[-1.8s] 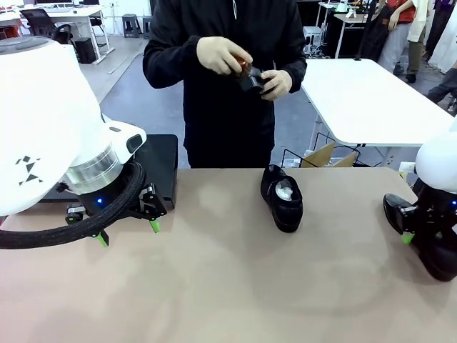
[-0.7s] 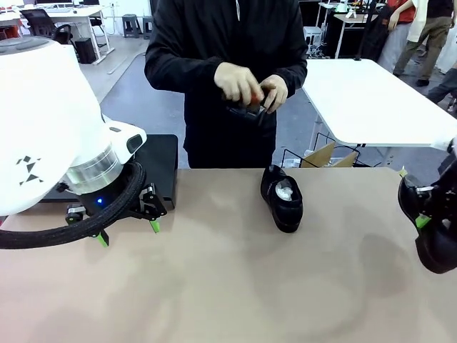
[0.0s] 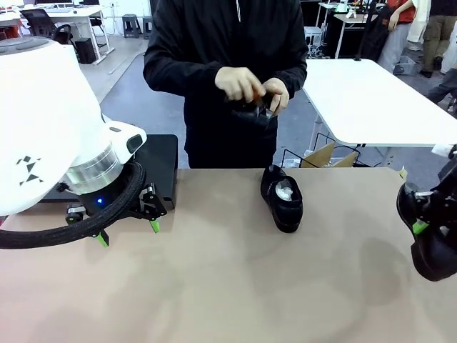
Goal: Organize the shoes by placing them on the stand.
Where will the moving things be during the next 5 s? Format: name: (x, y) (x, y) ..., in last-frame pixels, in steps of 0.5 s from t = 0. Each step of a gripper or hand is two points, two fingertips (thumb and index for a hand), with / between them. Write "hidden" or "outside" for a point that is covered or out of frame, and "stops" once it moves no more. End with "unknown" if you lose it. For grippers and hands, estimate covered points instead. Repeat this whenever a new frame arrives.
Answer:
black leather shoe: (430, 232) (391, 214) (361, 240) (323, 268) (290, 285) (282, 282) (276, 282) (272, 283) stops
black leather shoe: (251, 108) (247, 109) (249, 108) (250, 107) (254, 99) (264, 87) (269, 86) (275, 86) (280, 86) (286, 87) (287, 88)
wooden shoe brush: (253, 96) (256, 101) (252, 99) (250, 98) (248, 93) (247, 82) (252, 73) (258, 65) (260, 58) (261, 61) (261, 65)
hand on the left: (255, 86)/(264, 94) (258, 89)/(268, 97) (254, 89)/(263, 97) (251, 89)/(261, 96) (250, 83)/(256, 92) (247, 71)/(249, 79) (250, 65)/(257, 67) (253, 58)/(263, 56) (256, 52)/(267, 50) (258, 53)/(271, 53) (260, 56)/(272, 57)
hand on the right: (263, 87)/(271, 111) (264, 84)/(265, 111) (260, 86)/(266, 110) (260, 87)/(266, 109) (266, 81)/(267, 104) (277, 74)/(274, 99) (287, 77)/(280, 100) (294, 78)/(282, 98) (295, 75)/(265, 85) (298, 74)/(261, 84) (297, 75)/(261, 91)
robot's right gripper: (420, 232)/(418, 231) (371, 213)/(369, 212) (354, 228)/(352, 227) (299, 282)/(296, 282) (278, 294)/(275, 294) (264, 286)/(262, 286) (269, 283)/(251, 282) (276, 286)/(236, 280) (280, 286)/(237, 281) stops

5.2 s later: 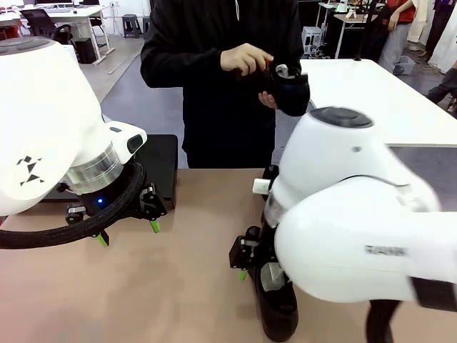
black leather shoe: (287, 88) (287, 87) (297, 83) (294, 83) (292, 83) (289, 84) (286, 84) (288, 85) (291, 91) (290, 93) (293, 86)
wooden shoe brush: (261, 66) (263, 62) (261, 59) (261, 60) (261, 61) (267, 62) (275, 64) (280, 65) (262, 77) (260, 74) (265, 64)
hand on the left: (261, 57)/(273, 59) (263, 54)/(275, 54) (256, 51)/(268, 53) (258, 52)/(270, 53) (260, 53)/(271, 53) (267, 53)/(279, 54) (277, 53)/(290, 55) (281, 53)/(294, 55) (265, 67)/(277, 69) (264, 64)/(276, 64) (264, 53)/(276, 54)
hand on the right: (297, 75)/(261, 94) (297, 74)/(259, 91) (301, 66)/(267, 84) (299, 67)/(265, 87) (297, 68)/(262, 89) (299, 78)/(265, 96) (305, 95)/(272, 107) (304, 99)/(274, 110) (294, 73)/(281, 113) (293, 76)/(273, 109) (291, 71)/(270, 99)
robot's left gripper: (156, 229)/(110, 240) (156, 229)/(110, 240) (156, 229)/(110, 240) (156, 229)/(110, 240) (217, 258)/(170, 263) (255, 274)/(207, 278) (275, 293)/(224, 296) (272, 292)/(226, 301) (279, 290)/(234, 298) (280, 291)/(236, 296) (274, 293)/(231, 298)
robot's right gripper: (288, 275)/(244, 272) (384, 221)/(338, 219) (365, 231)/(319, 231) outside/(430, 200) outside/(451, 206) outside/(448, 204) stops

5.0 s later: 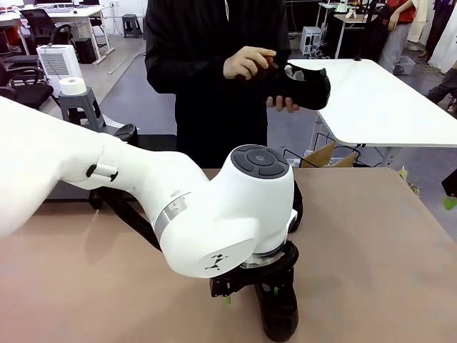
black leather shoe: (272, 283) (271, 283) (270, 283) (272, 284) (262, 279) (187, 220) (166, 198) (164, 197) (139, 154) (148, 152) (149, 151)
black leather shoe: (293, 86) (289, 77) (273, 81) (286, 94) (316, 149) (318, 193) (321, 197) stops
wooden shoe brush: (265, 64) (215, 81) (199, 91) (199, 90) (216, 89) (208, 87) (211, 89) (209, 91) (193, 93) (192, 93) (211, 101)
hand on the left: (264, 53)/(276, 54) (215, 71)/(222, 79) (199, 81)/(203, 91) (201, 80)/(202, 91) (217, 78)/(216, 90) (211, 77)/(207, 89) (214, 79)/(212, 91) (211, 81)/(211, 93) (194, 82)/(197, 95) (193, 83)/(196, 96) (212, 91)/(212, 106)
hand on the right: (291, 71)/(270, 99) (291, 65)/(266, 84) (278, 71)/(253, 87) (285, 67)/(270, 103) (311, 127)/(336, 143) (312, 172)/(337, 190) (318, 174)/(341, 192) (294, 151)/(303, 155) (256, 156)/(260, 161) (255, 153)/(258, 159) (268, 160)/(272, 165)
robot's left gripper: (274, 293)/(231, 298) (270, 301)/(239, 304) (260, 303)/(251, 304) (260, 303)/(258, 303) (251, 297)/(249, 297) (178, 241)/(176, 241) (149, 210)/(147, 210) (142, 207)/(140, 207) (121, 166)/(119, 166) (133, 166)/(131, 166) (135, 166)/(134, 166)
robot's right gripper: outside/(448, 204) outside/(448, 204) outside/(448, 204) outside/(448, 204) outside/(448, 204) outside outside stops

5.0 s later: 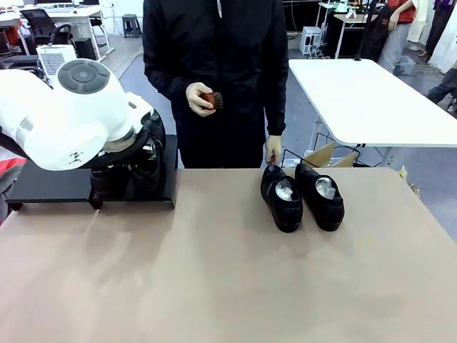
black leather shoe: (149, 151) (150, 154) (154, 159) (154, 159) (154, 159) (154, 159) (154, 159) (154, 159) (154, 159) hidden hidden
wooden shoe brush: (211, 101) (214, 102) (215, 103) (215, 103) (213, 104) (211, 106) (211, 107) stops
hand on the left: (212, 91)/(212, 106) (215, 92)/(214, 108) (216, 93)/(214, 109) (215, 93)/(213, 109) (213, 94)/(211, 111) (208, 97)/(207, 115) (206, 99)/(206, 118) stops
hand on the right: (268, 160)/(272, 165) (269, 162)/(276, 167) (271, 164)/(281, 168) (273, 164)/(281, 168) stops
robot's left gripper: (135, 166)/(134, 166) (139, 170)/(137, 170) (144, 168)/(133, 169) (154, 158)/(126, 160) (157, 159)/(124, 161) (171, 156)/(137, 157) (225, 169)/(185, 166) (219, 173)/(178, 171) (212, 199)/(171, 197) (172, 212)/(128, 215) (180, 216)/(136, 218)
robot's right gripper: outside outside outside outside outside outside outside outside outside/(456, 193) (390, 205)/(349, 204) (333, 206)/(298, 208)

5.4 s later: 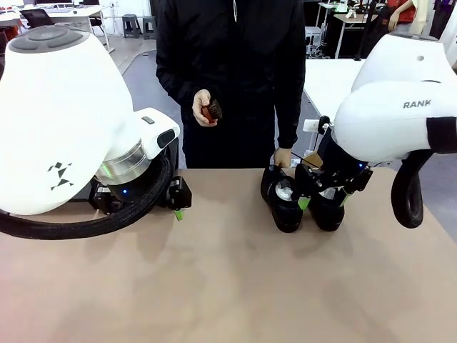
black leather shoe: (282, 199) (282, 199) (282, 199) (282, 199) (282, 199) (282, 199) (283, 200) (268, 231) (253, 262) (247, 270) (244, 272)
robot's right gripper: (337, 203)/(302, 205) (319, 184)/(287, 184) (307, 188)/(288, 188) (304, 198)/(287, 199) (302, 201)/(286, 202) (296, 201)/(294, 201) (296, 201)/(295, 201) (285, 256)/(283, 256) (271, 278)/(269, 277) (262, 282)/(254, 281) (278, 277)/(251, 275)

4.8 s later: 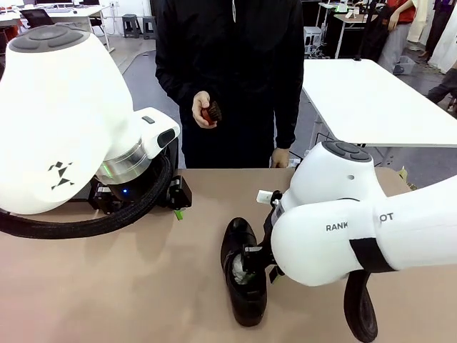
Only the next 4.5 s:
robot's left gripper: (180, 215)/(136, 217) (180, 215)/(136, 218) (180, 215)/(136, 217) (180, 215)/(136, 217) (187, 222)/(141, 225) (247, 286)/(199, 299) (244, 282)/(200, 286) (247, 284)/(205, 289) (252, 281)/(210, 285) (270, 252)/(225, 256)
robot's right gripper: (269, 281)/(249, 279) (294, 267)/(257, 265) (294, 274)/(256, 272) (293, 273)/(255, 271) (358, 223)/(318, 217) (378, 215)/(336, 208) (375, 218)/(333, 211) stops

